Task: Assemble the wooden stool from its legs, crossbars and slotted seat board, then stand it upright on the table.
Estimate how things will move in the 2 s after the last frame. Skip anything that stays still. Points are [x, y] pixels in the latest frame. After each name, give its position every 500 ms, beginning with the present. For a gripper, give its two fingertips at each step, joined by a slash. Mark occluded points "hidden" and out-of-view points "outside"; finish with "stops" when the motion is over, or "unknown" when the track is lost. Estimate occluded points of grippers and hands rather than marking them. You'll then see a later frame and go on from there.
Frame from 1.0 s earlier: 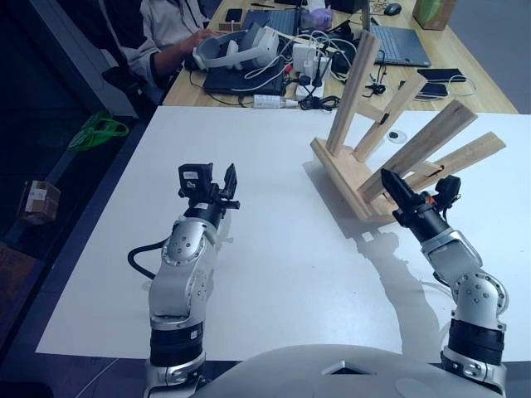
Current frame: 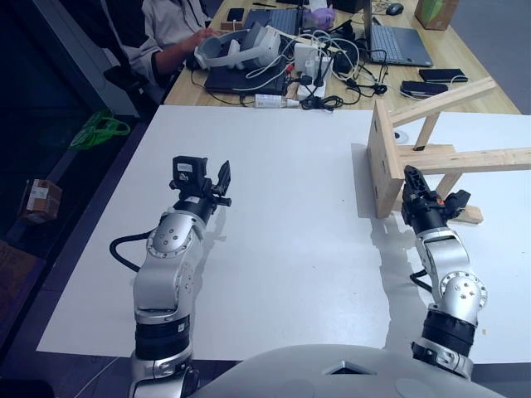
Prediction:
wooden stool: [431, 158] [435, 168] [435, 166] [440, 158] [448, 148]
left gripper: [227, 162]/[229, 161] [230, 171]/[233, 171] [230, 174]/[231, 174] [229, 174]/[231, 173] [228, 168]/[230, 167]
right gripper: [405, 167]/[409, 166] [393, 193]/[415, 184] [400, 190]/[409, 162] [413, 171]/[417, 153] [426, 144]/[432, 130]

